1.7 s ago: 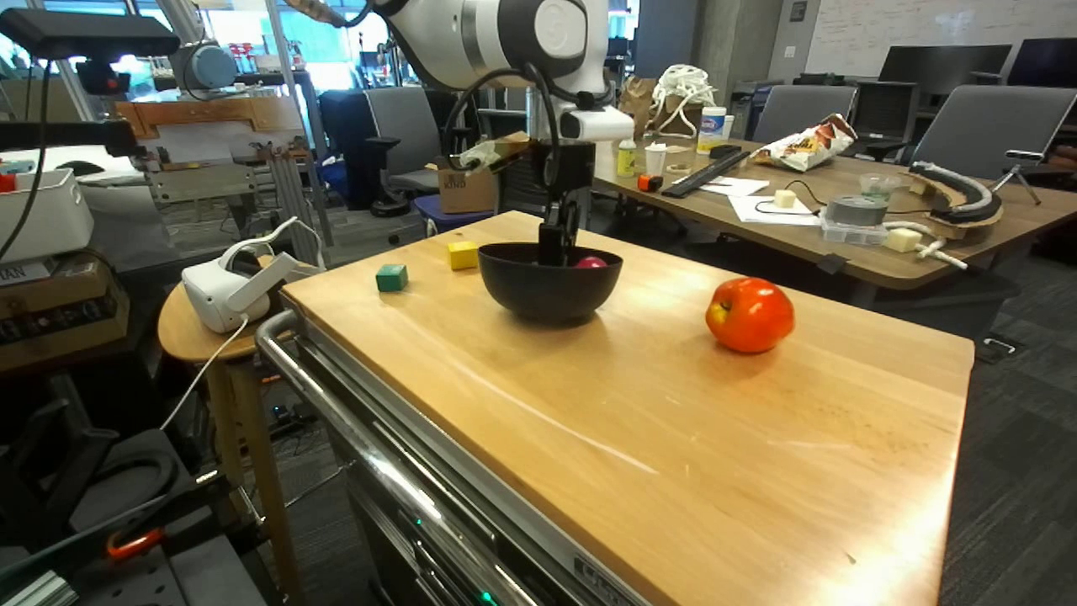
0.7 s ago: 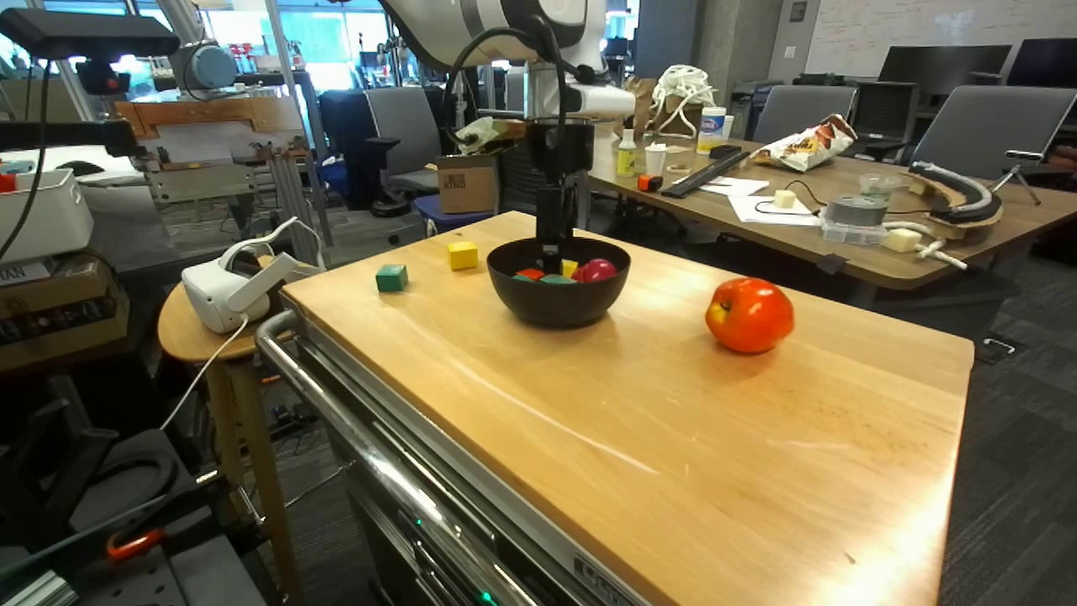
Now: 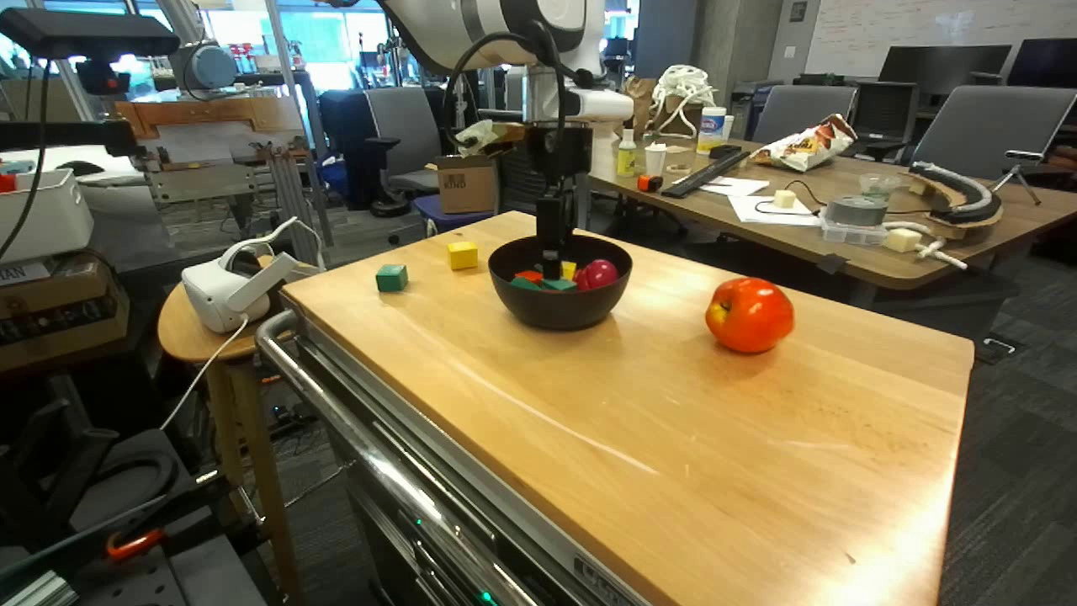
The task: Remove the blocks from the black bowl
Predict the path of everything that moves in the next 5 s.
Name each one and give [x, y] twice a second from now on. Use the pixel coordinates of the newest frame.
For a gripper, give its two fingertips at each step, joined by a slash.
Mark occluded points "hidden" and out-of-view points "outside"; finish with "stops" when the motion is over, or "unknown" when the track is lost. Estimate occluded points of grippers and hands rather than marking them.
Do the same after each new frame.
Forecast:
yellow block: [562, 273] [559, 272] [558, 268] [568, 242] [577, 216] [565, 179] [538, 154] [529, 159] [525, 176] [522, 194] [516, 208]
toy radish with green leaves: [589, 276] [588, 276] [587, 275] [583, 266] [579, 257] [565, 229] [538, 192] [527, 187] [534, 204] [540, 222] [540, 227]
gripper: [553, 279]/[561, 268] [551, 279]/[557, 270] [553, 275]/[556, 270] [553, 274]/[555, 270] [568, 245]/[569, 240] [576, 161]/[573, 155] [530, 160]/[524, 155] [534, 142]/[527, 137] [530, 173]/[524, 167] [528, 196]/[522, 189] [521, 208]/[516, 201]

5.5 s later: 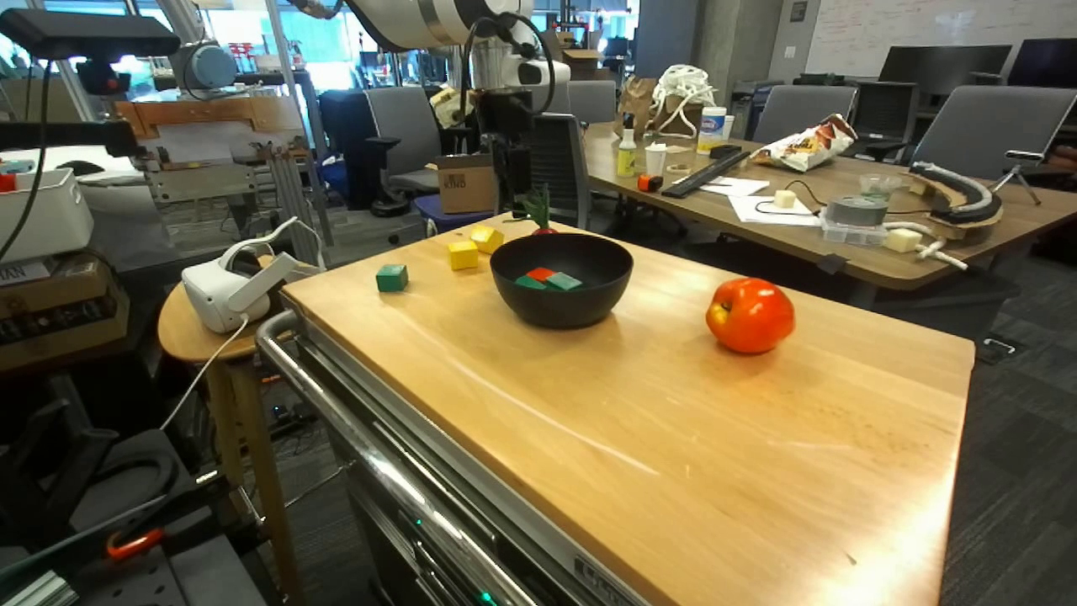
red-orange cube: [540, 278] [540, 278] [540, 278] [540, 278] [540, 278] [540, 278] [540, 278] [540, 278] [544, 279] [555, 279] [569, 270]
teal cube: [562, 288] [562, 288] [562, 288] [562, 288] [562, 288] [562, 288] [562, 288] [562, 288] [570, 285] [586, 280] [601, 270]
gripper: [520, 218]/[509, 205] [544, 182]/[520, 174] [565, 147]/[524, 136] [583, 167]/[542, 154] [602, 218]/[568, 195] [591, 271]/[573, 243] [588, 286]/[578, 263] [580, 292]/[576, 270] [554, 297]/[557, 280] [562, 307]/[564, 299] [578, 307]/[579, 300]

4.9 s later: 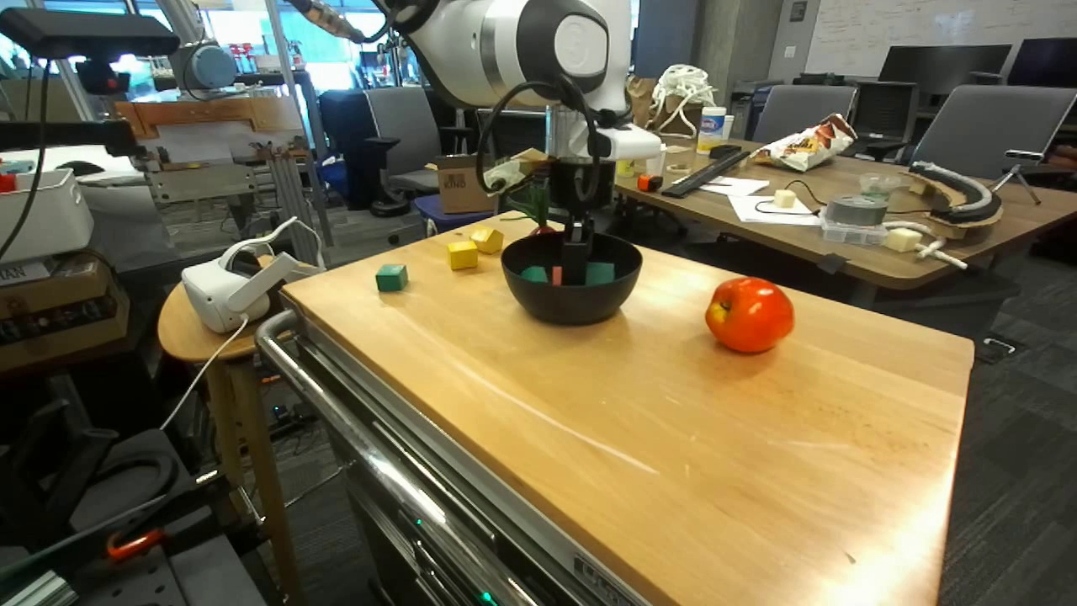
red-orange cube: [567, 276] [581, 230] [591, 230] [587, 301] [587, 361] [592, 372] stops
teal cube: [599, 276] [615, 227] [632, 226] [633, 301] [633, 366] [638, 379] stops
gripper: [575, 308]/[577, 301] [592, 263]/[593, 256] [609, 213]/[611, 204] [594, 357]/[600, 342] [602, 398]/[611, 378] [617, 316]/[632, 266] [574, 147]/[568, 109] [560, 224]/[551, 197] [559, 268]/[553, 249] [546, 278]/[539, 257] [547, 292]/[539, 274]

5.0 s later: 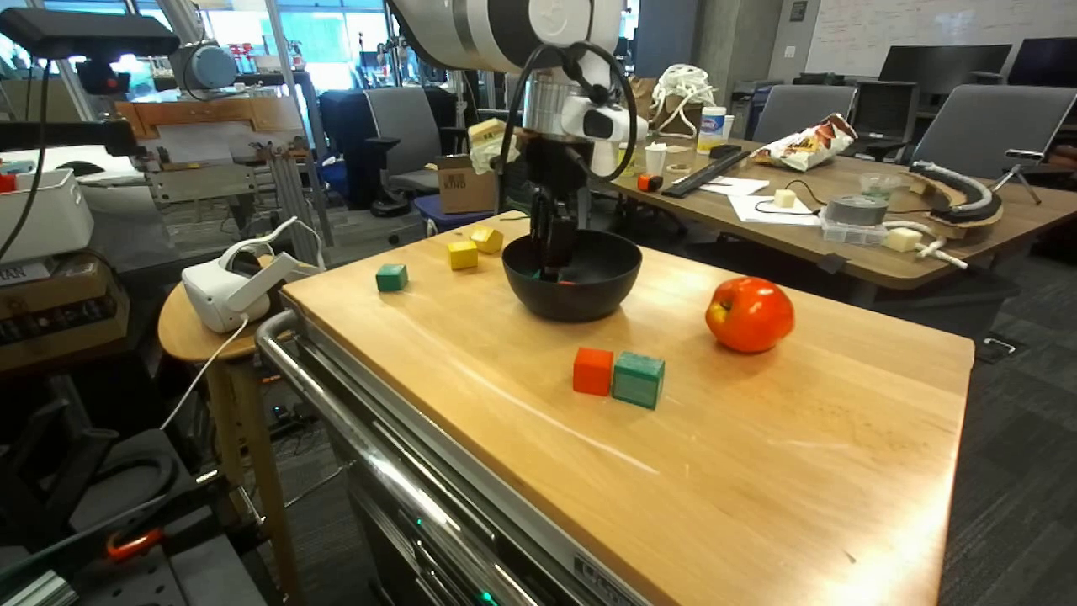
dark green rounded block: [540, 276] [545, 255] [551, 235] [548, 207] [456, 124] [423, 177] [435, 262] [425, 301] [412, 306] stops
gripper: [547, 292]/[539, 274] [561, 307]/[553, 293] [572, 295]/[564, 282] [569, 232]/[561, 219] [456, 142]/[449, 125] [435, 206]/[433, 190] [456, 288]/[455, 272] [452, 328]/[452, 306] [489, 251]/[481, 218] [536, 204]/[521, 177] [573, 222]/[557, 195]

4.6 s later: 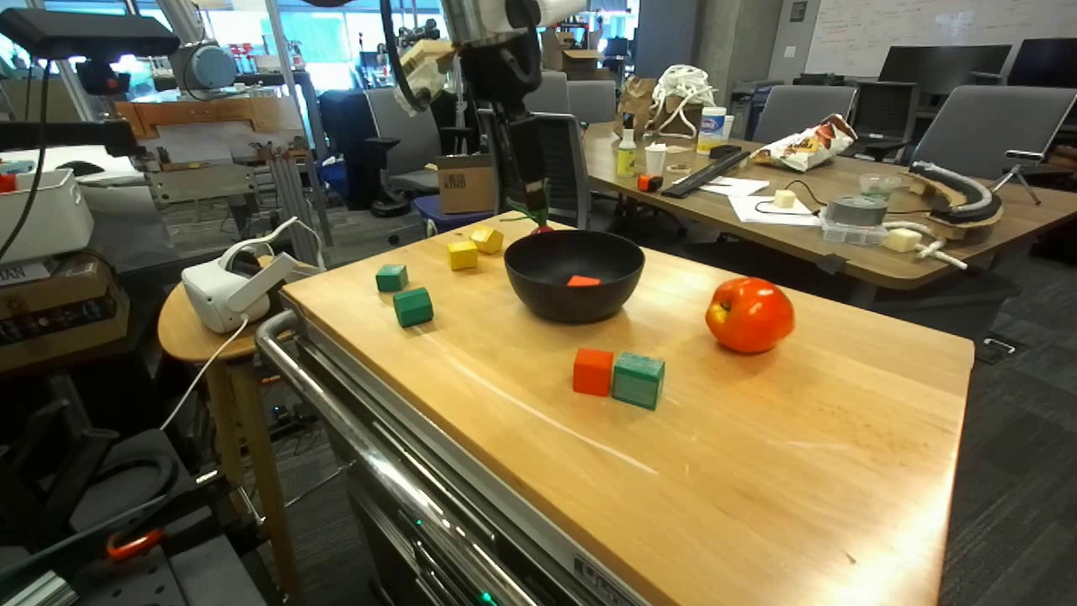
red block: [582, 288] [582, 288] [582, 288] [582, 288] [584, 288] [587, 288] hidden [565, 225] [512, 219] [480, 271] [448, 323]
gripper: [537, 209]/[522, 182] [583, 232]/[568, 204] [611, 269]/[605, 235] [596, 290]/[599, 258] [570, 297]/[574, 270] [593, 317]/[594, 295] [606, 292]/[606, 279] [592, 231]/[587, 216] [490, 236]/[487, 219] [461, 319]/[467, 298] [454, 352]/[464, 331]

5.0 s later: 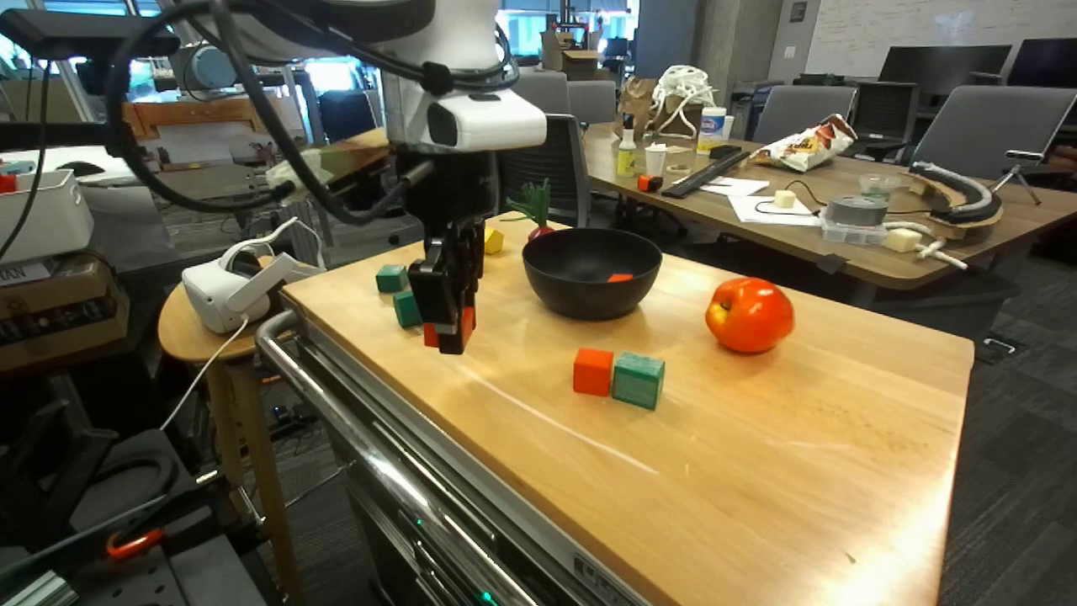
red block: [448, 323] [481, 347] [491, 348] stops
orange block: [619, 284] [619, 284] [619, 284] [619, 284] [619, 284] [619, 285] [619, 284] [620, 270] [626, 249] [635, 246] [606, 323]
gripper: [454, 352]/[464, 331] [482, 359]/[495, 334] [532, 232]/[534, 195] [597, 180]/[572, 154] [629, 258]/[602, 229] [632, 280]/[605, 249] [629, 309]/[607, 279] [622, 304]/[610, 286] [632, 262]/[614, 248] [664, 240]/[638, 226] [587, 378]/[575, 345]

